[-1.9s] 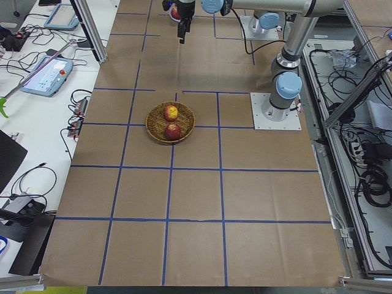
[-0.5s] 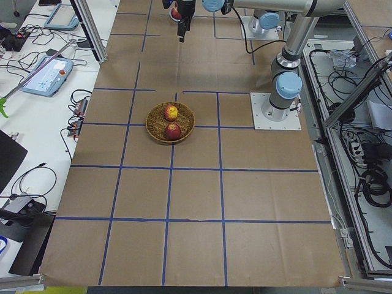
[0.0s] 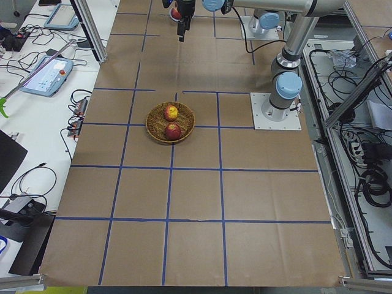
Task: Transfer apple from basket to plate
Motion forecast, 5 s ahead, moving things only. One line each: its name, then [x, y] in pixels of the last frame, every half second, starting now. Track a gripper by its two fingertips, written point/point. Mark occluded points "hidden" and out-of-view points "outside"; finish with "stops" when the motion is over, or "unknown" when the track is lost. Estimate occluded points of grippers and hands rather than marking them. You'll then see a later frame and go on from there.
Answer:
red-yellow apple: [171, 113] [171, 113] [171, 113] [171, 113] [171, 113] [171, 113] [171, 113] [171, 113] [172, 112] [172, 93] [172, 73]
robot's left gripper: [182, 42]/[187, 31] [182, 42]/[187, 31] [183, 46]/[190, 35] [182, 80]/[189, 68] [170, 104]/[178, 93] [165, 111]/[176, 101] [164, 114]/[175, 104] [167, 118]/[178, 107] [168, 119]/[175, 112] [163, 99]/[168, 94] [166, 67]/[169, 62]

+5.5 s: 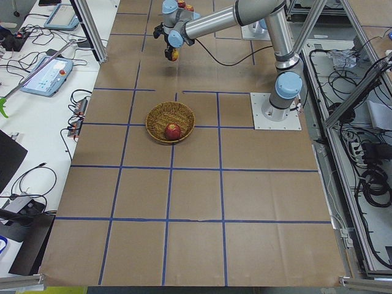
robot's left gripper: [171, 60]/[174, 55] [175, 63]/[177, 58] [175, 63]/[178, 58] [174, 64]/[179, 56] [173, 56]/[178, 47] [175, 42]/[181, 32] [181, 44]/[186, 32] stops
robot's right gripper: outside outside outside outside outside outside outside [178, 19]/[180, 9] [172, 44]/[174, 34] [173, 55]/[175, 46] [176, 61]/[178, 52]

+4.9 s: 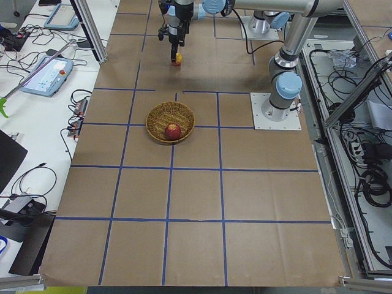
red-yellow apple: [176, 59] [174, 54] [172, 50] hidden hidden hidden hidden hidden hidden hidden [179, 9]
robot's right gripper: [176, 61]/[178, 51] [176, 63]/[178, 56] [171, 53]/[173, 48] [171, 18]/[171, 13] outside outside [181, 4]/outside [182, 4]/[181, 0] [182, 1]/outside outside outside

